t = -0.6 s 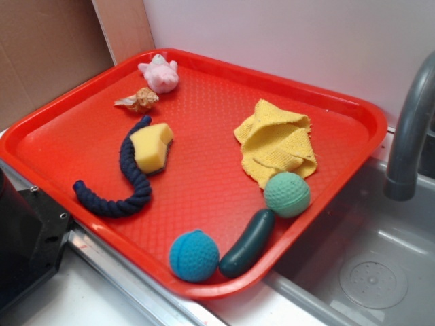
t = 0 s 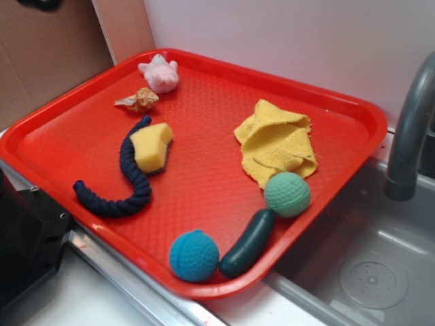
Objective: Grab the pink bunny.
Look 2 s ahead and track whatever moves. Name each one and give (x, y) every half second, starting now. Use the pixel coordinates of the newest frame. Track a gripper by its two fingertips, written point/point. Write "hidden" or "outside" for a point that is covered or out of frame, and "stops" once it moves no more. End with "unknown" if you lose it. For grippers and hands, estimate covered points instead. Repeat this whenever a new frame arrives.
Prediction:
robot's right gripper: outside/(47, 7) (97, 33)/(140, 35) (133, 73)/(176, 68) (151, 82)/(191, 81) (147, 89)/(175, 90)

